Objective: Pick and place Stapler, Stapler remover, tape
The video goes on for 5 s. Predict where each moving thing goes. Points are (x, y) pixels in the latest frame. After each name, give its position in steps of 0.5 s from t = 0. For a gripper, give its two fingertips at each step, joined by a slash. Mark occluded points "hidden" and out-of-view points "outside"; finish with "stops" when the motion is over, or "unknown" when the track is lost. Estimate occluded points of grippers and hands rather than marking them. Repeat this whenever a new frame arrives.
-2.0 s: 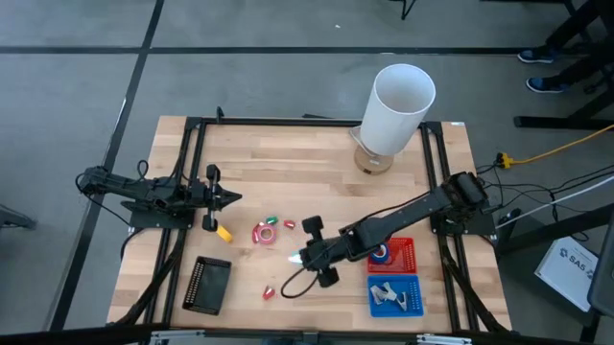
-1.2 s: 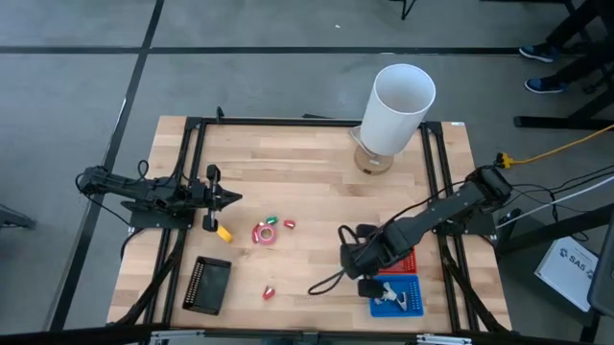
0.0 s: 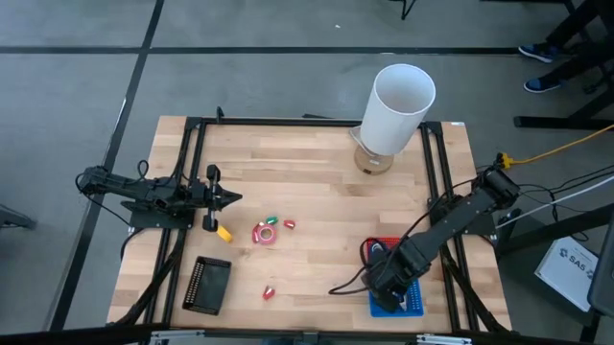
pink tape roll: (267, 234) (267, 234) (267, 234) (267, 234) (267, 234) (267, 234) (267, 234) (267, 234) (264, 232) (290, 237) (324, 244)
robot's right gripper: (399, 287)/(399, 287) (392, 294)/(397, 286) (351, 295)/(353, 285) (313, 270)/(311, 259) (276, 246)/(274, 235) (267, 245)/(264, 235) (270, 244)/(266, 235) (270, 240)/(269, 238) (267, 241)/(267, 239) (279, 251)/(279, 249) (313, 249)/(313, 247)

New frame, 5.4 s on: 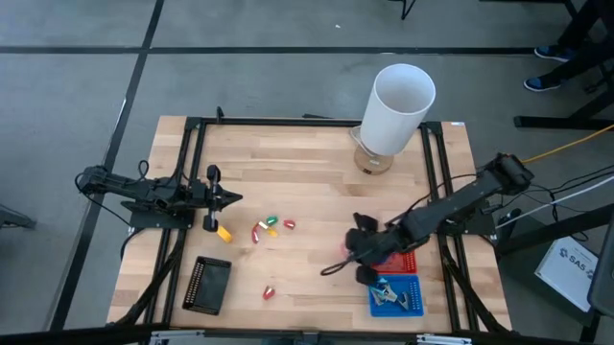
pink tape roll: (350, 249) hidden hidden hidden hidden (402, 258) stops
robot's left gripper: (242, 197)/(242, 197) (243, 197)/(243, 197) (243, 197)/(243, 197) (243, 197)/(243, 197) (243, 197)/(243, 197) (243, 197)/(243, 197) (243, 197)/(243, 197) (242, 197)/(242, 197) (241, 200)/(240, 200) (240, 211)/(238, 215) (237, 222)/(233, 231)
robot's right gripper: (348, 257)/(348, 255) (392, 256)/(393, 254) (399, 258)/(401, 256) (398, 255)/(399, 253) (400, 264)/(406, 256) (376, 264)/(380, 255) (335, 239)/(335, 225) (320, 222)/(320, 209) (313, 200)/(314, 188) stops

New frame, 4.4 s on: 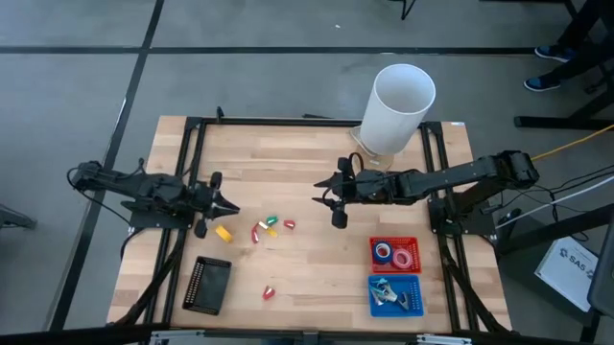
yellow tape roll: (224, 233) (224, 233) (225, 236) (226, 239) hidden hidden hidden (295, 166) (304, 161) (309, 158) (311, 172)
robot's left gripper: (240, 210)/(239, 212) (241, 221)/(238, 230) (229, 226)/(224, 235) (226, 226)/(219, 237) (230, 225)/(223, 237) (226, 231)/(222, 236) (245, 212)/(242, 218) (284, 172)/(285, 179) (301, 160)/(304, 167) (306, 156)/(309, 163) (301, 155)/(306, 169)
robot's right gripper: (312, 198)/(314, 186) (310, 202)/(312, 189) (310, 205)/(311, 193) (310, 208)/(311, 196) (310, 208)/(311, 196) (310, 208)/(311, 196) (309, 209)/(310, 197) (302, 199)/(303, 186) (306, 163)/(313, 153) (312, 150)/(314, 148) (313, 161)/(314, 159)

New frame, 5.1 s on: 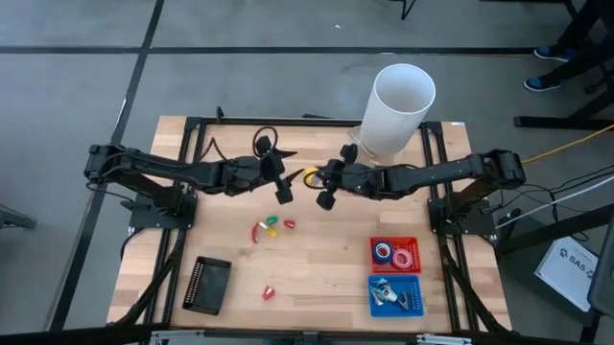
yellow tape roll: (312, 175) (336, 221) (357, 249) hidden hidden hidden hidden hidden hidden (402, 249) (402, 249)
robot's left gripper: (298, 153)/(304, 168) (293, 158)/(297, 174) (291, 160)/(295, 176) (291, 163)/(295, 179) (291, 163)/(295, 180) (292, 163)/(295, 179) (292, 163)/(295, 179) (289, 168)/(291, 184) (271, 202)/(268, 215) (234, 238)/(234, 238) (210, 271)/(210, 271)
robot's right gripper: (313, 169)/(314, 167) (334, 212)/(334, 209) (361, 249)/(361, 246) (391, 261)/(392, 259) (411, 258)/(413, 256) (409, 248)/(410, 246) (405, 249)/(410, 243) (404, 252)/(411, 243) (368, 248)/(370, 238) (336, 244)/(334, 233) (336, 244)/(334, 232)

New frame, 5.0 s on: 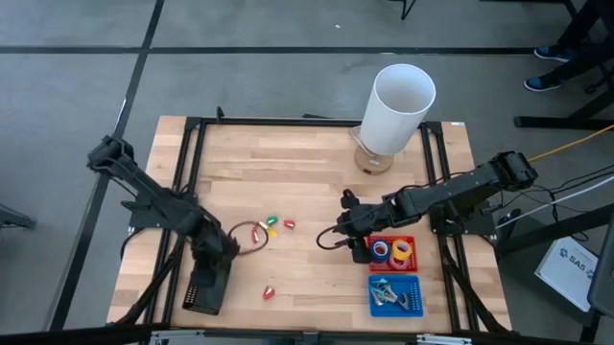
black plastic basket: (207, 285) (213, 269) (223, 252) (251, 234) (267, 222) (260, 219) (252, 218) stops
small red stapler: (289, 224) (289, 224) (290, 224) (296, 225) (301, 226) stops
small green stapler: (272, 220) (272, 220) (274, 221) (284, 223) (292, 225) stops
small yellow stapler: (268, 229) (268, 229) (269, 230) (277, 237) (281, 243) stops
small pinkish-red stapler: (255, 234) (255, 234) (255, 234) hidden hidden (276, 241) stops
robot's left gripper: (210, 271)/(210, 271) (214, 274)/(214, 274) (228, 232)/(228, 232) (263, 213)/(263, 214) (288, 216)/(288, 216) (270, 212)/(270, 212) (266, 214)/(266, 214) (256, 212)/(256, 213) (252, 211)/(252, 211) (259, 217)/(259, 217) (255, 211)/(255, 212)
robot's right gripper: (336, 244)/(334, 232) (336, 243)/(333, 232) (338, 243)/(336, 232) (338, 243)/(336, 232) (339, 243)/(336, 232) (338, 243)/(336, 231) (338, 243)/(335, 231) (325, 227)/(324, 216) (323, 223)/(323, 212) (326, 228)/(326, 217) (359, 226)/(355, 216)

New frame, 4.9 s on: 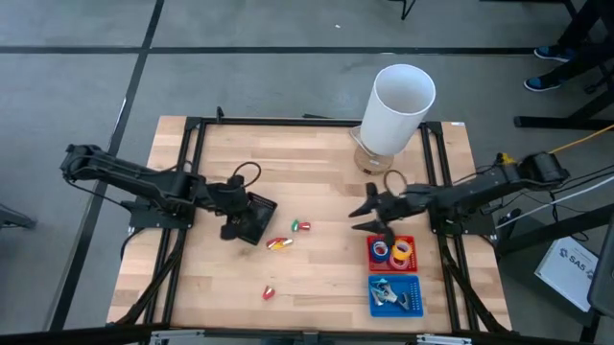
black plastic basket: (252, 218) (249, 217) (239, 204) (244, 196) (249, 192) (253, 189) stops
robot's left gripper: (257, 214)/(256, 214) (247, 205)/(247, 205) (245, 192)/(245, 192) (254, 184)/(254, 185) (269, 183)/(269, 183) (284, 186)/(284, 187) (295, 208)/(294, 212) (309, 220)/(307, 230) (310, 220)/(309, 229) (308, 220)/(307, 224) (300, 199)/(300, 203)
robot's right gripper: (350, 228)/(347, 217) (376, 218)/(372, 207) (383, 207)/(380, 196) (384, 184)/(386, 173) stops

